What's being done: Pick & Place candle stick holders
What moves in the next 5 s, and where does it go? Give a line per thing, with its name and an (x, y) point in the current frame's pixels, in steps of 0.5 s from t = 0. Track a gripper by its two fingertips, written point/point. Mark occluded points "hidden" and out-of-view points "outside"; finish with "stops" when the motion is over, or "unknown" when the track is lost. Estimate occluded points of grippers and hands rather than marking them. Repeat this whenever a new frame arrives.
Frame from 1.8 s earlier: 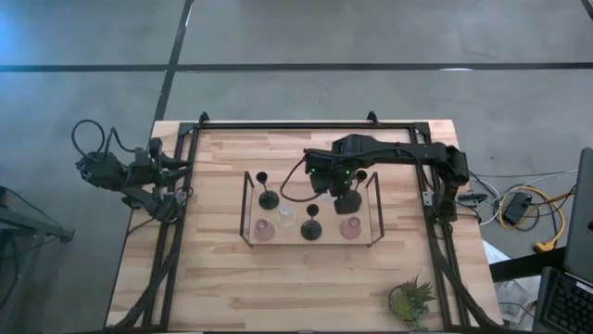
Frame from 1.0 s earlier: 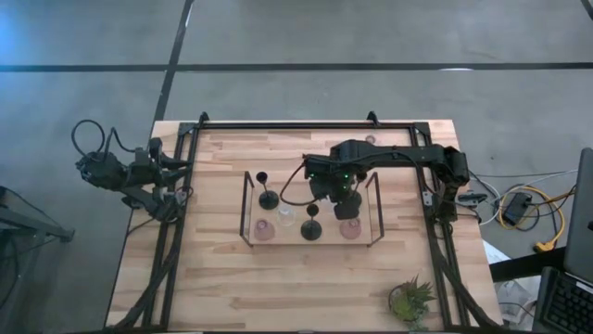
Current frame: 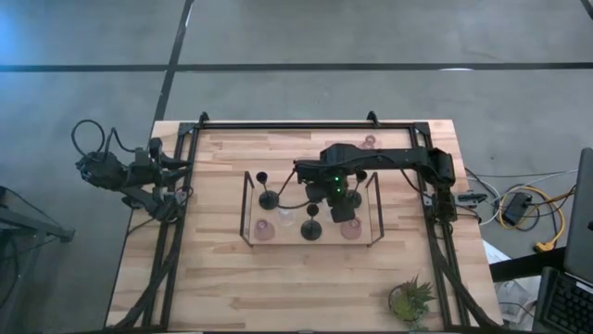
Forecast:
robot's right gripper: (333, 206)/(333, 205) (333, 206)/(333, 206) (333, 207)/(333, 207) (334, 208)/(333, 206) (333, 207)/(332, 203) (332, 205)/(330, 198) (323, 158)/(323, 153) (351, 119)/(353, 116) (374, 130)/(380, 122) (368, 132)/(373, 126) (371, 142)/(375, 136)

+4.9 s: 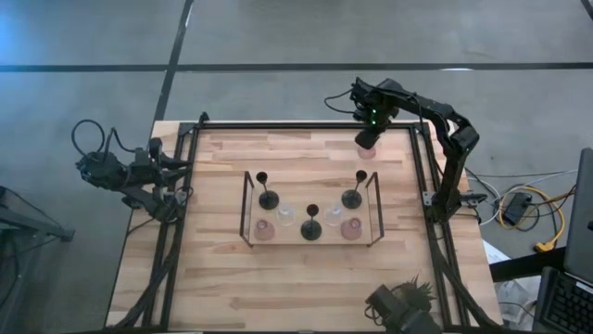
pink glass candle holder: (367, 148) (361, 157) (350, 150) (334, 145) (328, 151) (328, 158) (327, 165) (327, 171) (327, 176) (321, 185) (316, 193)
robot's right gripper: (370, 140)/(375, 135) (364, 149)/(365, 147) (349, 144)/(350, 144) (338, 137)/(338, 137) (336, 148)/(336, 148) (334, 155)/(334, 155) (334, 159)/(334, 158) (334, 163)/(334, 162) (334, 169)/(334, 169) (326, 180)/(326, 179) (319, 186)/(318, 186)

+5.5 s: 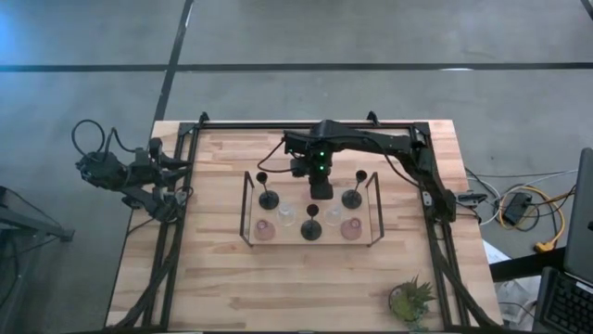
robot's right gripper: (314, 188)/(314, 188) (313, 190)/(313, 190) (313, 192)/(313, 191) (312, 193)/(311, 190) (310, 194)/(310, 189) (310, 191)/(310, 187) (321, 165)/(321, 162) (369, 138)/(369, 135) (382, 162)/(382, 160) (385, 170)/(385, 170) (398, 165)/(398, 165)

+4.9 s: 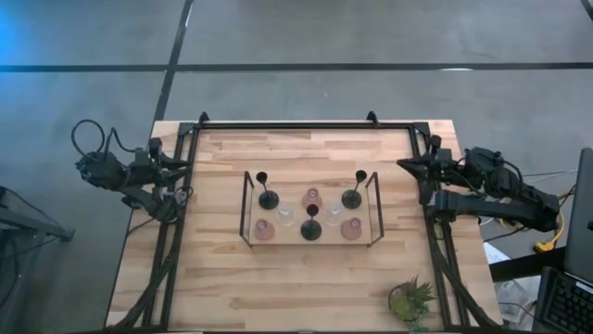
robot's left gripper: (194, 165)/(195, 170) (194, 165)/(195, 170) (194, 165)/(195, 170) (194, 165)/(195, 170) (194, 165)/(195, 170) (194, 165)/(195, 170) (194, 165)/(195, 170) (187, 156)/(188, 161) (202, 176)/(201, 181) (218, 205)/(216, 210) (221, 193)/(220, 198)
robot's right gripper: (396, 163)/(396, 163) (397, 184)/(397, 184) (390, 185)/(390, 185) (380, 188)/(380, 188) stops

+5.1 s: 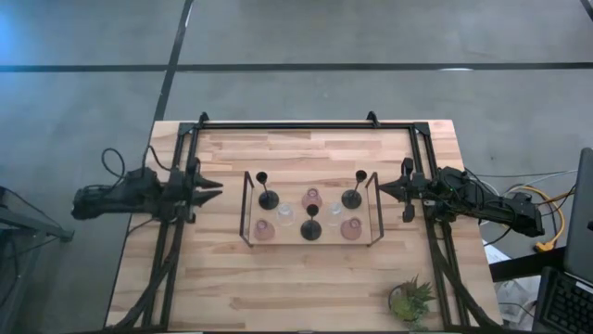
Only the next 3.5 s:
robot's left gripper: (222, 188)/(222, 192) (228, 187)/(228, 192) (232, 194)/(232, 198) (233, 198)/(232, 203) stops

